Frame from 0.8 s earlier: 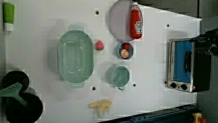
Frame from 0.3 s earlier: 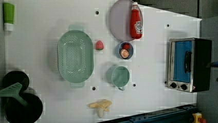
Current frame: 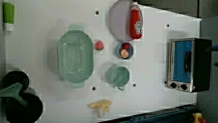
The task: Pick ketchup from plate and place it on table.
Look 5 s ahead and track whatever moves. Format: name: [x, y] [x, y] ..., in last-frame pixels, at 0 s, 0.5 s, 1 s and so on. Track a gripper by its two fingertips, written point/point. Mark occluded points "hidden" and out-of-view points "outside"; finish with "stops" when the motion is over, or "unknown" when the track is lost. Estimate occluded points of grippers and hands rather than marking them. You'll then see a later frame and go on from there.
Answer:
red ketchup bottle: [136, 23] [136, 23] [136, 23] [136, 23] [136, 22] [135, 18] [135, 16] [142, 17] [154, 19] [183, 27] [185, 37]
black robot gripper: [205, 50]/[214, 64] [164, 45]/[174, 55] [144, 42]/[155, 48] [139, 36]/[149, 40] [133, 31]/[142, 33] [129, 28]/[134, 30] [129, 26]/[133, 28] [137, 27]/[141, 28] [147, 28]/[152, 30] [174, 36]/[179, 38] [177, 46]/[182, 48]

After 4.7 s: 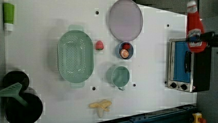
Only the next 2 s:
red ketchup bottle: [195, 30] [177, 42] [158, 54] [149, 57] [141, 60]
black robot gripper: [186, 40]/[191, 42] [169, 51]/[174, 52] [152, 61]/[157, 63] [143, 64]/[148, 65] [148, 60]/[158, 65]

